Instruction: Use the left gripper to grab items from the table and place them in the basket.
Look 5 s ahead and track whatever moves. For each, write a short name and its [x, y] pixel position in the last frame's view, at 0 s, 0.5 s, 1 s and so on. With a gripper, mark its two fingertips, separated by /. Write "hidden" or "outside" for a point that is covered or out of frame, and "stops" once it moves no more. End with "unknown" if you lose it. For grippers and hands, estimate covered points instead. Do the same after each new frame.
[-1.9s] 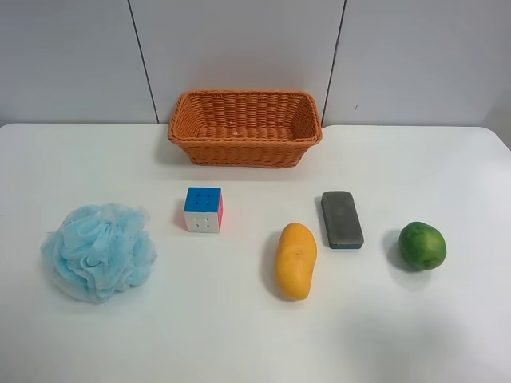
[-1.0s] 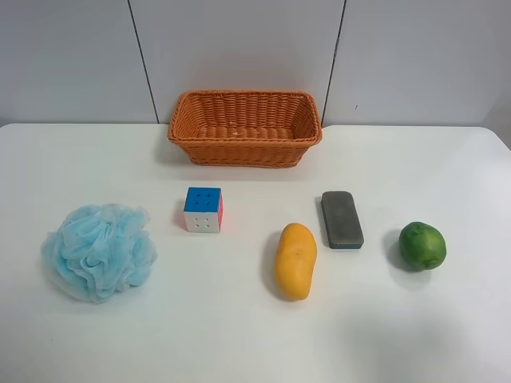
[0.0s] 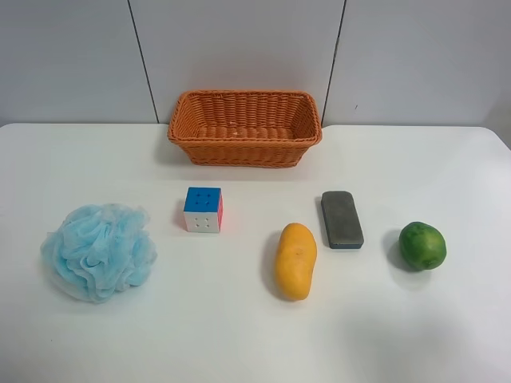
puzzle cube: [204, 210] [204, 210] [204, 210] [204, 210] [204, 210] [204, 210] [203, 211] [200, 207] [195, 194] [197, 163] [210, 117]
black robot gripper: outside outside outside [134, 162]/[207, 163] [165, 194]/[230, 192] [176, 213]/[236, 212] [180, 215]/[229, 217] [180, 211]/[222, 213] [172, 197]/[218, 200] [173, 165]/[221, 169] [187, 116]/[235, 122]

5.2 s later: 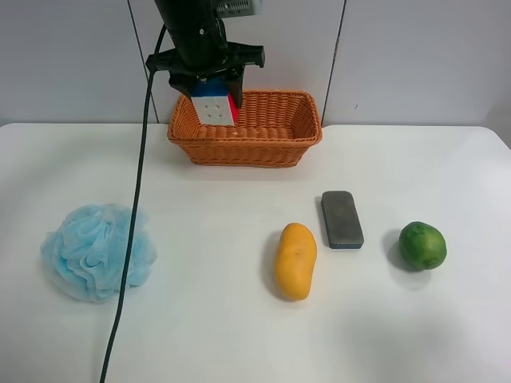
puzzle cube: [214, 102] [223, 105] [231, 111] [235, 121] [233, 128] stops
black robot gripper: [192, 101]/[239, 107] [203, 103]/[244, 107] [212, 109]/[249, 111] [213, 113]/[258, 112] [202, 118]/[255, 116] [182, 91]/[244, 88] [132, 96]/[196, 94] [53, 133]/[116, 131] [0, 158]/[61, 156] outside outside

